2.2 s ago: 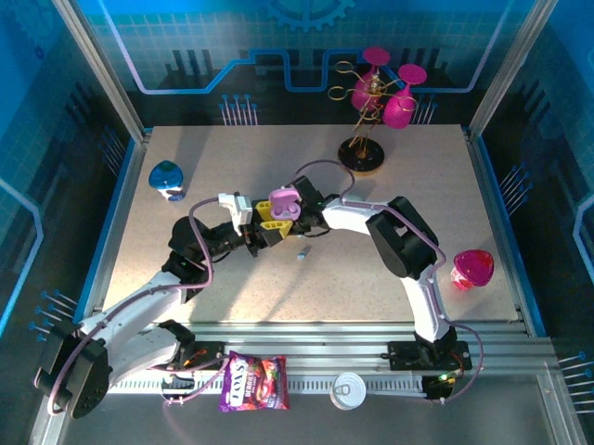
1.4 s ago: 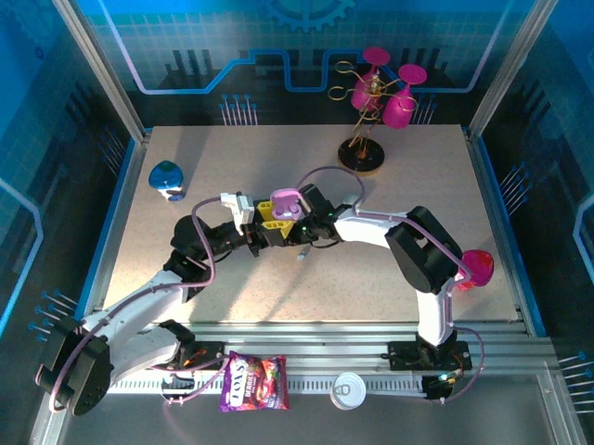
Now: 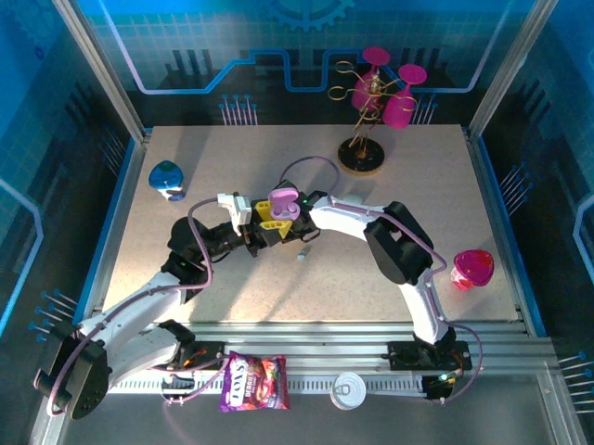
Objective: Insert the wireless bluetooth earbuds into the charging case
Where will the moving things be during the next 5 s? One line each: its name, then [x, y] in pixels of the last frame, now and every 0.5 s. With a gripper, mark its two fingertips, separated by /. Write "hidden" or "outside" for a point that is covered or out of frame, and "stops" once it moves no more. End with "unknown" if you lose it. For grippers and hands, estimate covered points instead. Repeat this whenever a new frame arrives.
purple earbud charging case: [284, 204] [286, 203] [288, 201] [289, 200] [290, 201] [291, 202] [291, 203] [291, 204] [292, 208] [293, 213] [294, 216]
purple earbud: hidden hidden [304, 227] hidden hidden hidden hidden hidden hidden hidden [289, 221]
robot's left gripper: [286, 207]/[290, 219] [284, 204]/[289, 215] [289, 205]/[295, 215] [290, 204]/[297, 214] [291, 204]/[298, 214] [292, 205]/[298, 215] [292, 206]/[298, 216] [292, 206]/[298, 216] [293, 208]/[299, 218] [294, 214]/[300, 226] [294, 215]/[300, 227]
robot's right gripper: [285, 236]/[288, 235] [304, 232]/[307, 232] [315, 214]/[318, 213] [287, 210]/[290, 209] [283, 207]/[286, 205] [282, 205]/[285, 204] [282, 206]/[287, 204] [284, 208]/[292, 205] [291, 208]/[307, 199] [301, 191]/[329, 184] [300, 202]/[327, 196]

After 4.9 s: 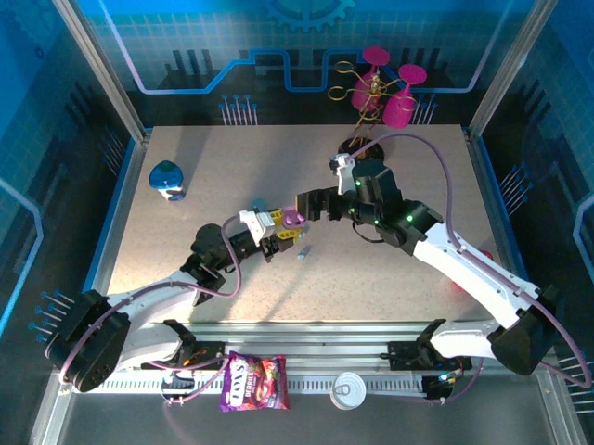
purple earbud charging case: [293, 216] [294, 214] [295, 211] [296, 212] [296, 212] [331, 215] [380, 219] [382, 228] [384, 228] [384, 229] hidden
robot's left gripper: [294, 216]/[300, 227] [293, 214]/[299, 225] [295, 208]/[301, 219] [296, 209]/[301, 220] [294, 205]/[303, 224] [286, 210]/[304, 242] [297, 224]/[313, 253] [302, 220]/[318, 248] [298, 214]/[317, 239] [263, 200]/[289, 214] [248, 202]/[275, 208]
robot's right gripper: [299, 199]/[327, 193] [310, 211]/[330, 208] [302, 215]/[309, 223] [300, 209]/[301, 215] [301, 210]/[301, 213] [334, 214]/[337, 216] [383, 216]/[387, 219] [385, 224]/[389, 228] [385, 216]/[398, 229] [369, 216]/[392, 222] [321, 238]/[346, 231]

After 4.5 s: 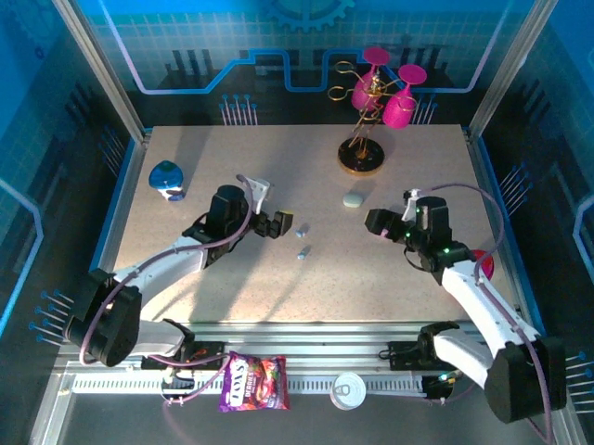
blue earbud charging case: hidden hidden hidden hidden hidden hidden [291, 204] [319, 226] [328, 238] [328, 239] [337, 224]
robot's left gripper: [263, 200]/[290, 214] [248, 202]/[275, 208] [248, 208]/[270, 213] [246, 214]/[263, 219] [250, 214]/[261, 217] [249, 214]/[258, 217] [285, 208]/[291, 215] [315, 227]/[318, 238] [324, 238]/[326, 250] [325, 235]/[327, 252] [319, 198]/[333, 231]
robot's right gripper: [370, 216]/[393, 222] [322, 238]/[347, 231] [315, 240]/[340, 232] [316, 238]/[342, 230] [316, 238]/[342, 230] [321, 233]/[346, 225] [337, 226]/[358, 228] [333, 231]/[347, 235] [333, 234]/[341, 237] [334, 236]/[338, 238] [348, 219]/[349, 222]

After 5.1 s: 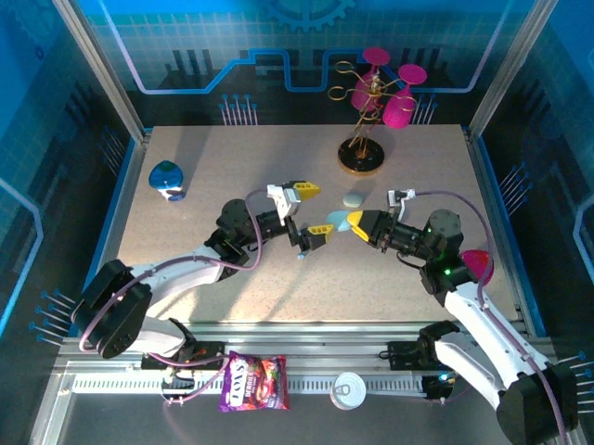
blue earbud charging case: [340, 221] [342, 211] [340, 212] [339, 212] [338, 213] [337, 213] [336, 211] [335, 211] [333, 212] [314, 218] [308, 226]
robot's left gripper: [320, 192]/[334, 225] [334, 201]/[340, 234] [338, 207]/[342, 229] [338, 206]/[342, 227] [339, 207]/[342, 226] [339, 207]/[343, 224] [339, 205]/[343, 226] [340, 207]/[343, 221] [339, 209]/[342, 222] [314, 216]/[315, 227] [312, 225]/[312, 237]
robot's right gripper: [350, 217]/[350, 220] [354, 208]/[352, 211] [352, 208]/[350, 211] [351, 209]/[349, 212] [349, 210]/[348, 213] [349, 210]/[347, 213] [347, 207]/[346, 210] [348, 208]/[346, 211] [352, 209]/[350, 219] [325, 233]/[343, 211] [311, 237]/[331, 212]

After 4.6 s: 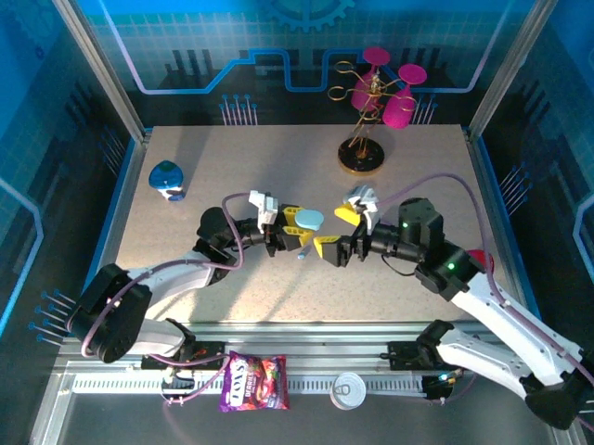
blue earbud charging case: [309, 220] [308, 227] [307, 226] [300, 221] [286, 212] [278, 213] stops
robot's left gripper: [312, 218]/[313, 230] [312, 226]/[312, 238] [311, 230]/[310, 243] [302, 222]/[304, 234] [289, 212]/[293, 225] [281, 214]/[285, 227] stops
robot's right gripper: [317, 238]/[336, 213] [312, 235]/[333, 211] [323, 219]/[347, 200] [333, 226]/[357, 205] [325, 243]/[349, 237] [306, 233]/[325, 224] [299, 236]/[311, 228] [296, 232]/[303, 226] [295, 234]/[300, 229] [297, 235]/[300, 233] [311, 233]/[314, 232]

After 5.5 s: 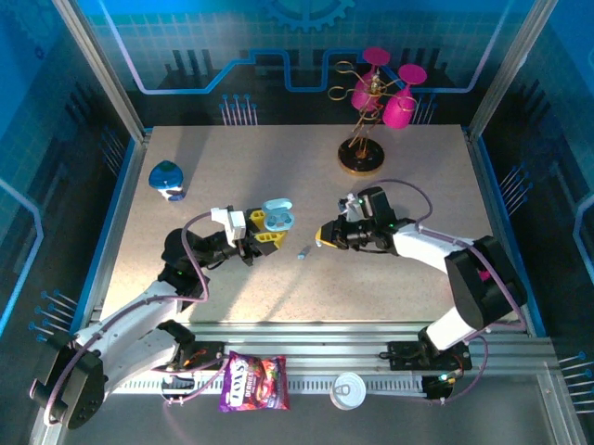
blue earbud charging case: [278, 215] [281, 214] [284, 218] [285, 219] [286, 214] [287, 211] [288, 212] stops
light blue earbud: [318, 243] [317, 242] [314, 243] [312, 242] [309, 232] [298, 227] hidden hidden hidden hidden hidden
robot's left gripper: [282, 216]/[286, 229] [284, 216]/[288, 229] [287, 219]/[291, 232] [289, 220]/[292, 233] [289, 217]/[293, 229] [290, 213]/[296, 225] stops
robot's right gripper: [318, 237]/[320, 238] [319, 236]/[319, 237] [316, 238]/[316, 238] [314, 238]/[314, 238] [316, 228]/[316, 228] [298, 220]/[298, 220] [286, 213]/[286, 213] stops

